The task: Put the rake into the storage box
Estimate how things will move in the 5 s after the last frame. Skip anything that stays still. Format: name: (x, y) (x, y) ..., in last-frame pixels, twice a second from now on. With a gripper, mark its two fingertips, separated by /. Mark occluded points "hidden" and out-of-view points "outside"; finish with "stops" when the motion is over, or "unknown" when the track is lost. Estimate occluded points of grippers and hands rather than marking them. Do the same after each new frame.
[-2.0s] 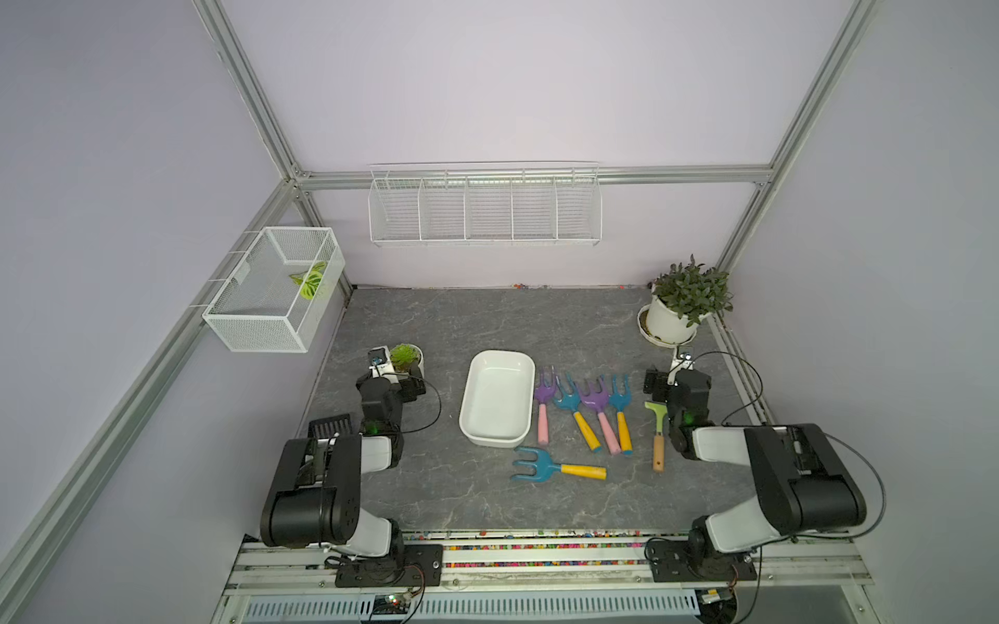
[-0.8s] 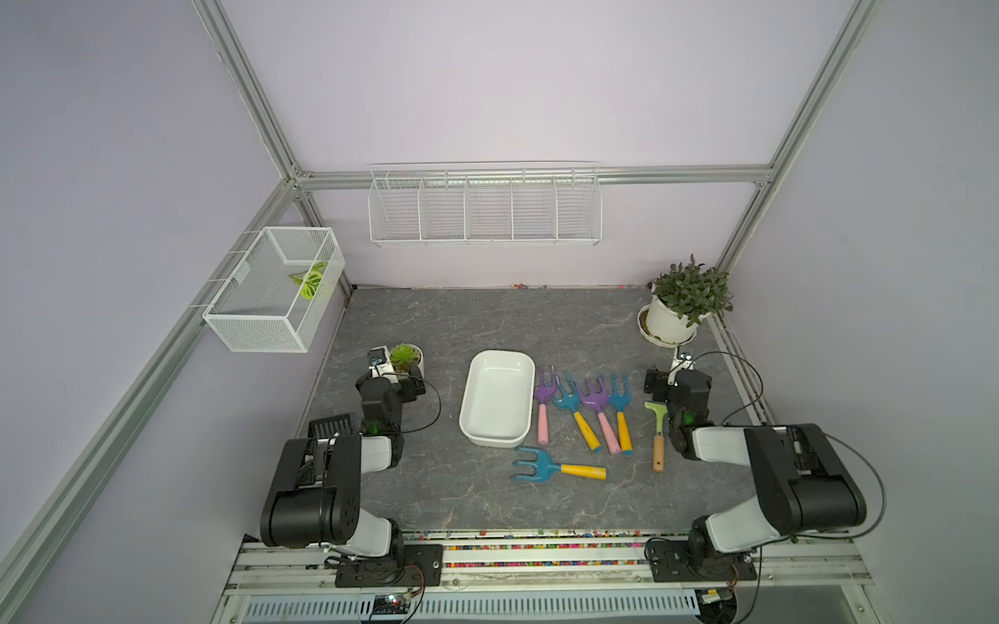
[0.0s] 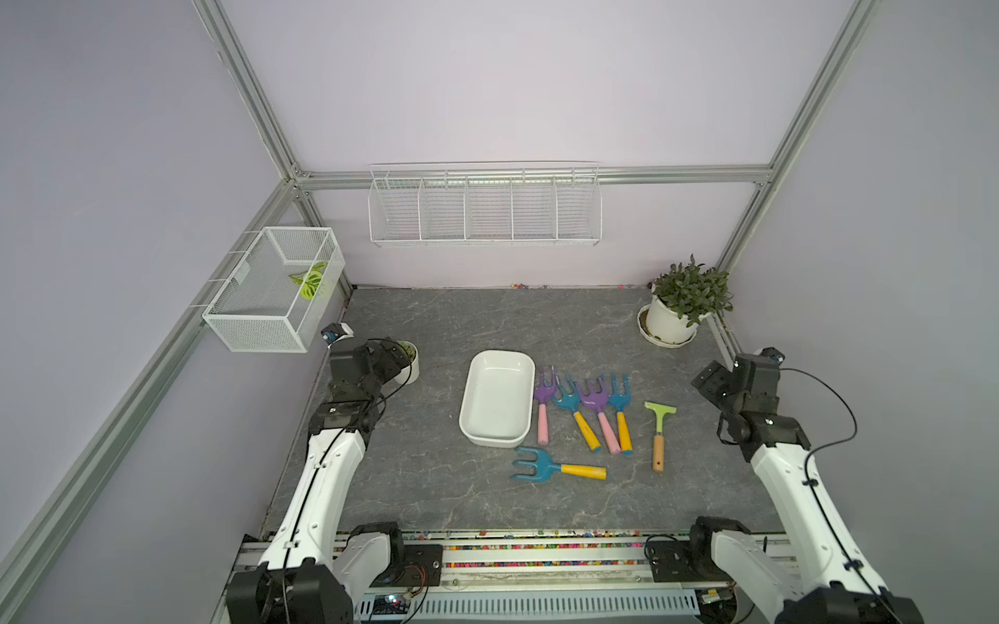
blue rake with yellow handle: (576, 412) (576, 412) (576, 412) (576, 412) (576, 412) (576, 412) (576, 412) (576, 412) (578, 412) (577, 396) (577, 383)
left gripper: (398, 343)/(412, 360) (412, 348)/(426, 367) (440, 368)/(451, 389) (488, 382)/(500, 396) (499, 378)/(510, 392) (495, 386)/(502, 398) stops
right gripper: (693, 384)/(709, 365) (682, 393)/(688, 379) (658, 407)/(672, 393) (646, 429)/(656, 414) (623, 431)/(636, 424) (584, 420)/(602, 418) (573, 425)/(593, 420) (573, 427)/(593, 423) (579, 426)/(589, 423) (578, 411)/(588, 407) (579, 399)/(588, 396)

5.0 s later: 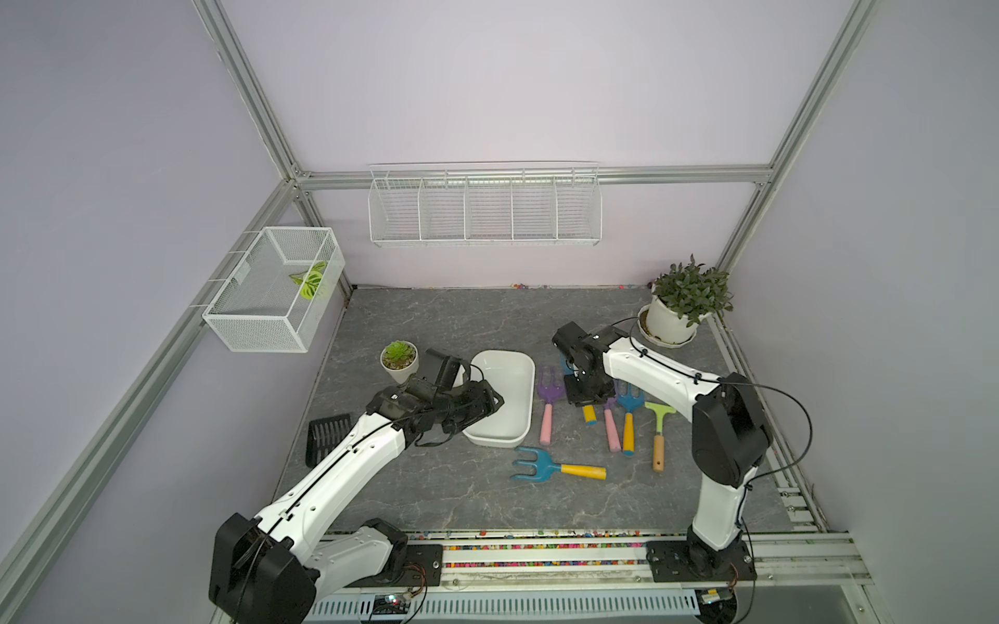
blue rake with yellow handle: (576, 384) (595, 379) (618, 365) (612, 346) (579, 323) (562, 309) (552, 312) (546, 316) (546, 318) (546, 320) (535, 334)
left gripper: (495, 390)/(504, 402) (496, 390)/(506, 402) (512, 370)/(521, 379) (528, 352)/(537, 360) (533, 342)/(541, 351) (533, 345)/(541, 355) (538, 344)/(545, 354) (542, 345)/(546, 354) (547, 351)/(548, 356) (548, 355)/(549, 360) (538, 368)/(538, 373)
right gripper: (578, 399)/(587, 396) (593, 396)/(602, 395) (610, 388)/(617, 384) (598, 371)/(602, 364) (569, 345)/(571, 339) (553, 328)/(554, 323) (543, 330)/(544, 324) (539, 335)/(540, 328) (545, 340)/(544, 330) (565, 349)/(557, 333) (594, 360)/(582, 343)

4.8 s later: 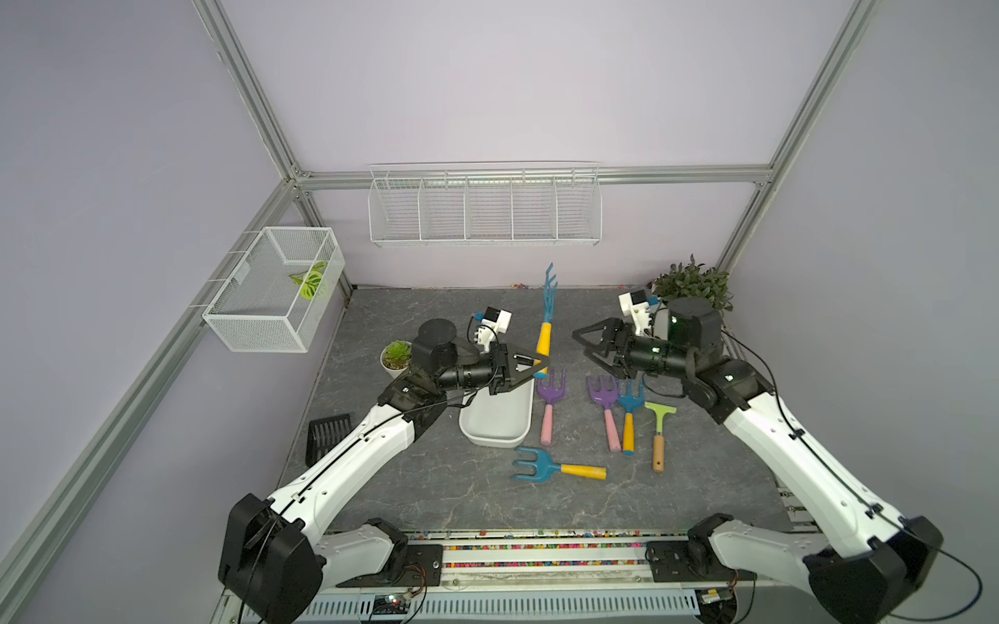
blue rake with yellow handle: (546, 323) (518, 349) (487, 373) (483, 386) (490, 394) (494, 400) stops
left gripper: (548, 359)/(548, 363) (523, 382)/(523, 388) (484, 409)/(488, 412) (475, 420)/(480, 421) (478, 421)/(486, 423) (477, 417)/(493, 419) (483, 389)/(496, 398) (492, 365)/(499, 378) (496, 374)/(504, 385) (500, 391)/(509, 401) (503, 381)/(512, 392)
right gripper: (584, 353)/(573, 334) (609, 371)/(596, 357) (611, 379)/(597, 364) (612, 383)/(598, 368) (613, 384)/(599, 370) (613, 387)/(601, 372) (618, 390)/(608, 375) (610, 409)/(610, 395) (598, 435)/(608, 424) (598, 443)/(613, 440) (603, 428)/(623, 428)

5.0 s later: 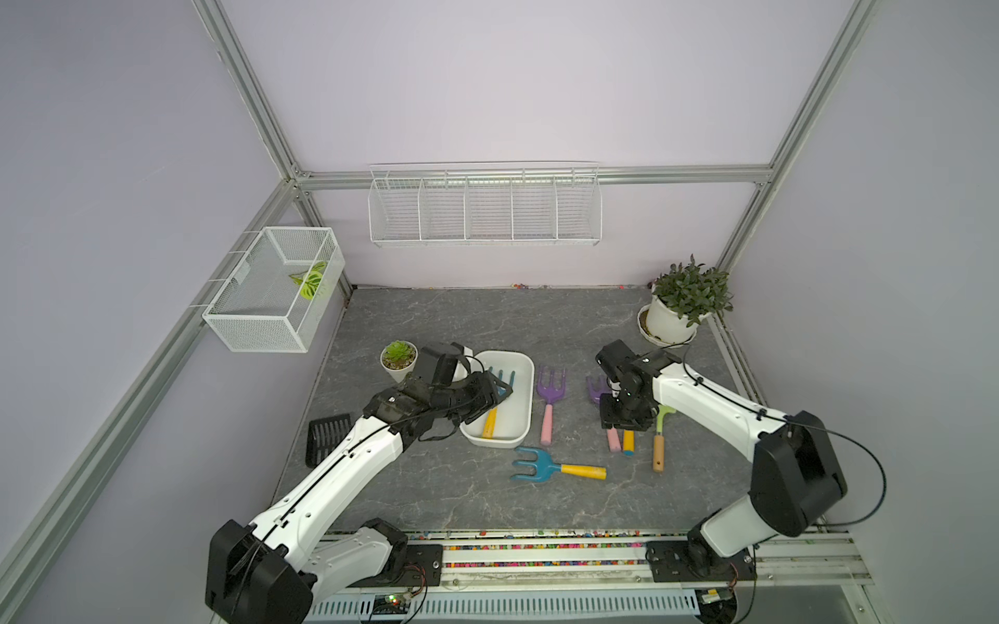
purple rake with pink handle: (607, 412) (607, 412) (607, 412) (604, 412) (601, 409) (613, 384) (622, 362) (601, 353) (576, 346) (551, 339) (550, 335)
left gripper: (503, 381)/(512, 392) (503, 381)/(513, 392) (504, 382)/(514, 393) (502, 380)/(511, 391) (501, 379)/(510, 390) (501, 379)/(510, 390) (511, 370)/(519, 379) (523, 360)/(530, 370) (535, 351)/(541, 361) (548, 342)/(553, 353) (552, 341)/(553, 348)
right gripper: (602, 427)/(623, 427) (600, 429)/(620, 428) (598, 431)/(618, 429) (600, 429)/(612, 427) (600, 424)/(609, 423) (607, 403)/(617, 402) (609, 382)/(614, 378) (589, 374)/(592, 369) (565, 369)/(568, 363) (542, 363)/(543, 357) (542, 363)/(542, 355)

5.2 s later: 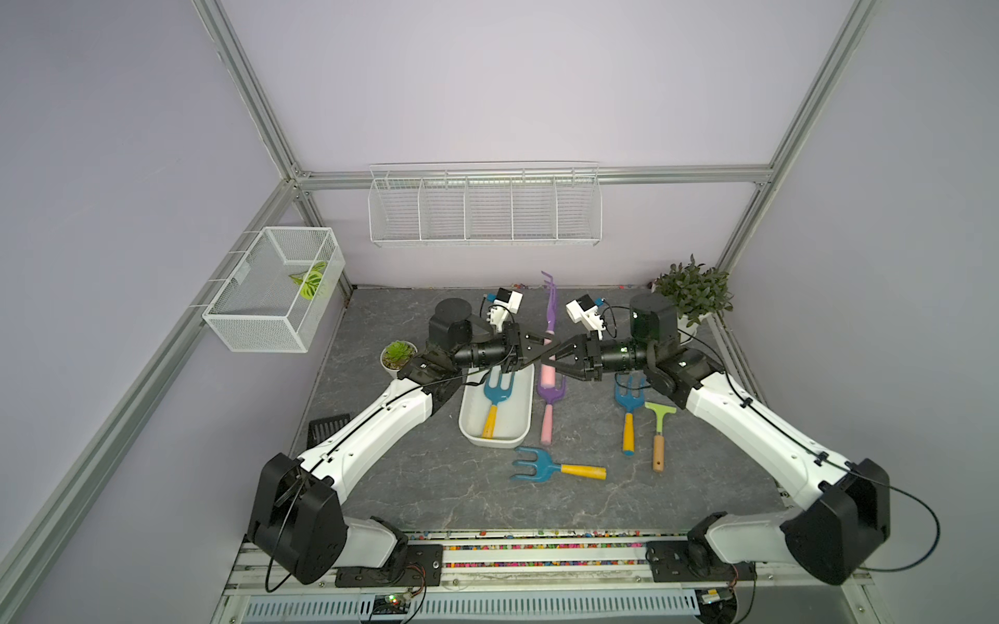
purple rake with pink handle: (549, 334) (548, 341) (544, 351) (520, 371) (506, 385) (506, 392) (510, 401) stops
left gripper: (553, 340)/(553, 346) (553, 346)/(553, 352) (550, 358)/(550, 365) (525, 379)/(525, 386) (501, 395)/(509, 395) (498, 399)/(507, 399) (492, 398)/(514, 398) (498, 378)/(513, 384) (502, 366)/(511, 379) (497, 368)/(506, 380) (491, 369)/(499, 382)
right gripper: (542, 363)/(542, 354) (577, 363)/(572, 353) (605, 381)/(598, 371) (613, 404)/(610, 393) (612, 407)/(609, 398) (612, 409)/(609, 398) (613, 412)/(610, 401) (616, 413)/(617, 402) (623, 417)/(632, 410) (624, 422)/(640, 422) (617, 428)/(637, 431)

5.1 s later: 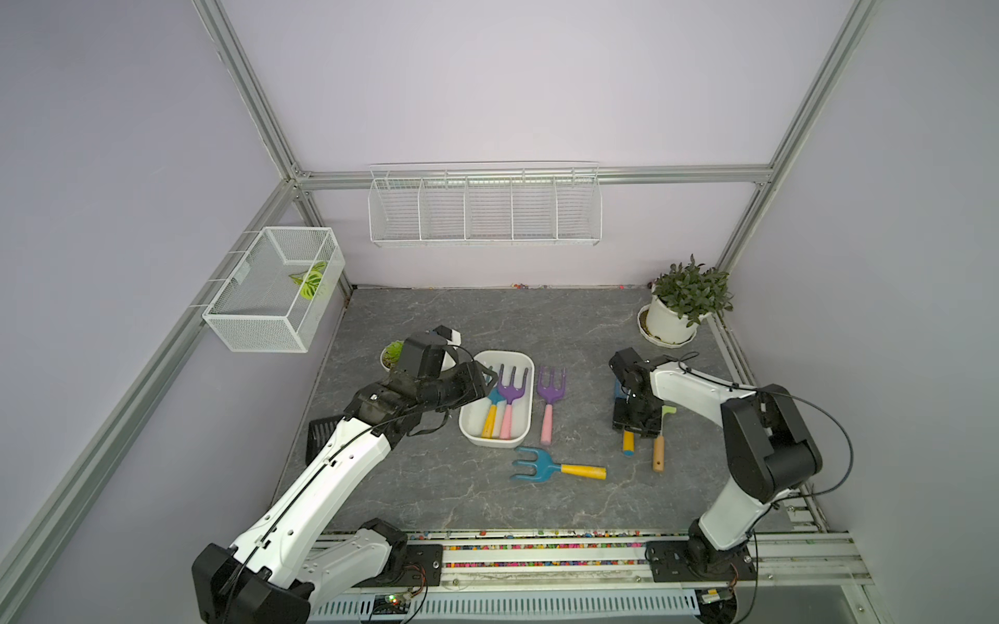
blue rake with yellow handle: (629, 413) (629, 413) (615, 412) (607, 391) (610, 374) (599, 369) (576, 349) (546, 336) (534, 341) (534, 339) (526, 340)
left gripper: (490, 370)/(498, 382) (490, 370)/(498, 382) (492, 370)/(499, 381) (494, 367)/(501, 378) (503, 362)/(511, 372) (515, 360)/(521, 369) (529, 353)/(535, 362) (538, 341)/(542, 351) (537, 337)/(539, 345) (538, 339)/(538, 345) (531, 343)/(531, 349)
right gripper: (617, 429)/(637, 432) (618, 427)/(635, 429) (609, 426)/(620, 426) (601, 407)/(610, 407) (600, 396)/(608, 392) (589, 389)/(594, 384) (568, 370)/(570, 365) (539, 359)/(541, 353) (528, 362)/(530, 357) (533, 364)/(532, 356) (545, 370)/(540, 359)

